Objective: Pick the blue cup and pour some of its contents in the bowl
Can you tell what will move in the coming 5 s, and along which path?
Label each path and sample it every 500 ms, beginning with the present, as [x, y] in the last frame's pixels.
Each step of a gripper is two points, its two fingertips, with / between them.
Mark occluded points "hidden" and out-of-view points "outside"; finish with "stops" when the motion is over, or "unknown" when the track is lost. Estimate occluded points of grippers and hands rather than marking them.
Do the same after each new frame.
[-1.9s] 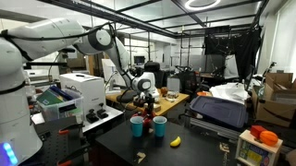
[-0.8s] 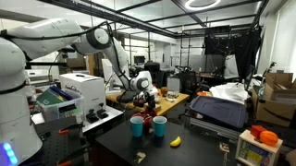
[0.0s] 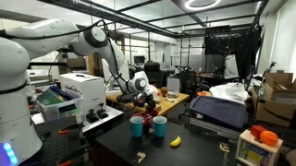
red plastic cup: [152, 115] [152, 114] [151, 113] [151, 112] [150, 111] [147, 109] [145, 107] [146, 105] [145, 105] [146, 112] [146, 117]
gripper: [154, 115]/[155, 113] [155, 114]/[156, 112] [154, 114]/[155, 112] [153, 113]/[154, 111] [153, 111]/[154, 109] [150, 111]/[151, 109] [149, 108]/[149, 106] [149, 105]/[150, 103] [148, 106]/[148, 104] [147, 107]/[148, 103] [146, 107]/[147, 101]

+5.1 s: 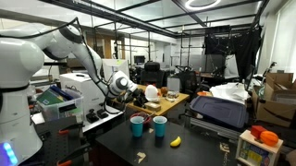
gripper: [146, 107]/[147, 101] [143, 108]/[144, 102] [145, 106]/[146, 100] [143, 109]/[143, 101] [142, 109]/[143, 102] [142, 113]/[143, 105] [141, 113]/[142, 105] [142, 114]/[143, 106] [143, 114]/[144, 106] [144, 114]/[144, 109] [145, 112]/[145, 111]

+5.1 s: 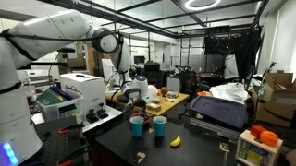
red plastic cup: [144, 118] [144, 116] [144, 114] [140, 109] [135, 106] [133, 104] [131, 101] [129, 99] [127, 98] [128, 97] [130, 96]
gripper: [145, 112]/[145, 111] [146, 110]/[146, 110] [146, 108]/[146, 108] [144, 104]/[144, 104] [138, 104]/[138, 104] [135, 104]/[135, 104] [134, 101]/[134, 101] [135, 99]/[135, 99] [131, 100]/[131, 100] [133, 98]/[133, 98] [136, 98]/[136, 97]

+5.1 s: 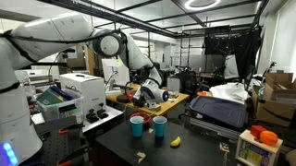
red plastic cup: [130, 95] [131, 93] [132, 91] [132, 87] [130, 86] [128, 85] [131, 87] [134, 89] [138, 92] [141, 94] hidden
gripper: [136, 97]/[136, 97] [135, 95]/[135, 95] [136, 94]/[137, 93] [137, 91]/[138, 91] [136, 89]/[136, 89] [133, 88]/[134, 88] [134, 88]/[135, 88] [140, 92]/[140, 92] [146, 97]/[146, 97] [151, 100]/[151, 100] [153, 95]/[153, 94]

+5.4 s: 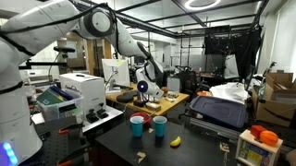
red plastic cup: hidden [169, 94] [181, 94] [184, 97] [181, 107] [180, 115] [186, 117] [185, 124] [178, 133] [174, 139] [172, 141]
gripper: [159, 92]/[159, 91] [167, 91]/[167, 91] [181, 92]/[181, 91] [183, 91]/[183, 91] [175, 105]/[175, 105] [184, 109]/[184, 109] [188, 108]/[188, 108] [186, 117]/[186, 117] [176, 131]/[176, 130] [172, 136]/[172, 136] [171, 132]/[171, 132]

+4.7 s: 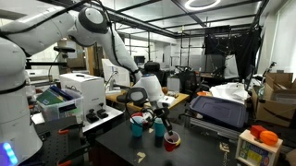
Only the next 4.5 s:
red plastic cup: [172, 141] [172, 140] [179, 145] [181, 147] stops
gripper: [172, 135]/[171, 134] [171, 132]/[171, 132] [179, 138]/[179, 137] [182, 140]/[182, 139] [182, 140]/[182, 140] [182, 142]/[180, 140] [183, 143]/[178, 138] [186, 139]/[180, 133] [190, 129]/[185, 123] [186, 119]/[182, 111]

